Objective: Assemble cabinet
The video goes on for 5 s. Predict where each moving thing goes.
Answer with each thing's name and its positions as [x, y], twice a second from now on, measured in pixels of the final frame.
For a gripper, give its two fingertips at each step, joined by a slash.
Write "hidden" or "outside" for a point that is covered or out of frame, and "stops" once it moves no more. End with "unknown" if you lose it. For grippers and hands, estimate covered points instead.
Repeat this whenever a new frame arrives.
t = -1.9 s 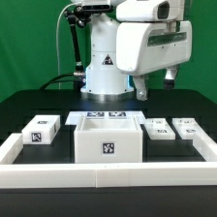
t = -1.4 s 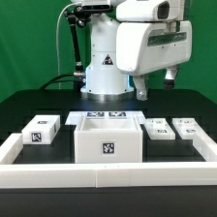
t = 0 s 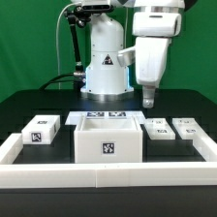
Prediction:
white open cabinet body: [108, 140] [108, 140] [108, 140] [108, 140] [108, 140] [108, 140] [109, 140] [106, 138] [106, 138] [130, 142] [158, 147]
gripper: [143, 106]/[149, 97] [137, 108]/[140, 98] [128, 113]/[127, 101] [125, 115]/[123, 102] [119, 125]/[118, 112] [119, 131]/[119, 117] [120, 127]/[120, 120] [120, 124]/[120, 123] [120, 124]/[120, 123] [135, 127]/[135, 126] [165, 131]/[165, 130]

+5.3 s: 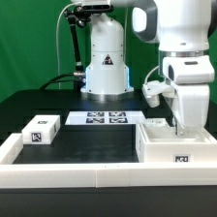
gripper: [180, 135]/[180, 134] [181, 136]/[180, 134] [184, 142]/[177, 129] [184, 144]/[175, 128] [184, 123]/[176, 110] [186, 112]/[179, 101] [187, 113]/[180, 102] [192, 117]/[184, 108] [192, 127]/[184, 116] [191, 130]/[184, 119] [187, 126]/[186, 125]

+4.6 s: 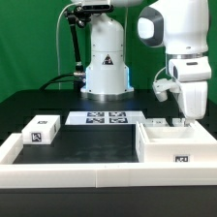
white cabinet door with handle: [189, 129] [189, 128] [188, 123] [185, 120] [177, 118] [175, 117] [173, 116] stops
gripper: [190, 129]/[185, 120] [187, 126]/[186, 125] [187, 126]/[186, 125] [182, 116]/[182, 115] [174, 115]/[173, 114] [170, 114]/[169, 113] stops

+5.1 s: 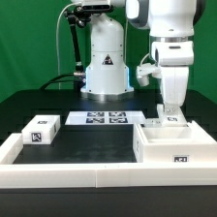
white cabinet door with handle: [172, 116] [172, 116] [171, 111] [172, 112] [173, 114] stops
gripper: [168, 113]/[168, 112] [168, 113]/[168, 112] [168, 107]/[167, 106] [168, 108]/[167, 107] [169, 111]/[169, 110] stops

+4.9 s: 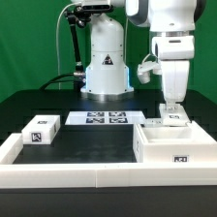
white cabinet door with handle: [174, 114] [175, 115] [176, 116] [176, 116] [178, 120] [180, 123] [183, 127] [187, 132] [189, 134] stops
gripper: [170, 111]/[170, 110] [171, 110]/[171, 109] [172, 112]/[172, 111] [172, 113]/[171, 112] [175, 117]/[174, 116] [178, 122]/[177, 121] [177, 122]/[177, 121] [181, 128]/[181, 127] [183, 130]/[182, 129] [183, 131]/[181, 129] [186, 138]/[178, 124]

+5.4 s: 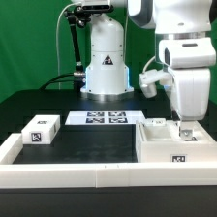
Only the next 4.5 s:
white cabinet door with handle: [160, 129] [160, 129] [160, 129] [160, 129] [160, 129] [160, 129] [159, 128] [159, 127] [158, 120] [148, 112]
gripper: [185, 136]/[177, 121] [175, 107]/[168, 97] [170, 105]/[165, 96] [167, 106]/[162, 98] [165, 120]/[160, 110] [162, 130]/[159, 117] [162, 128]/[160, 120] [161, 124]/[161, 123] [160, 118]/[160, 117] [148, 106]/[148, 106]

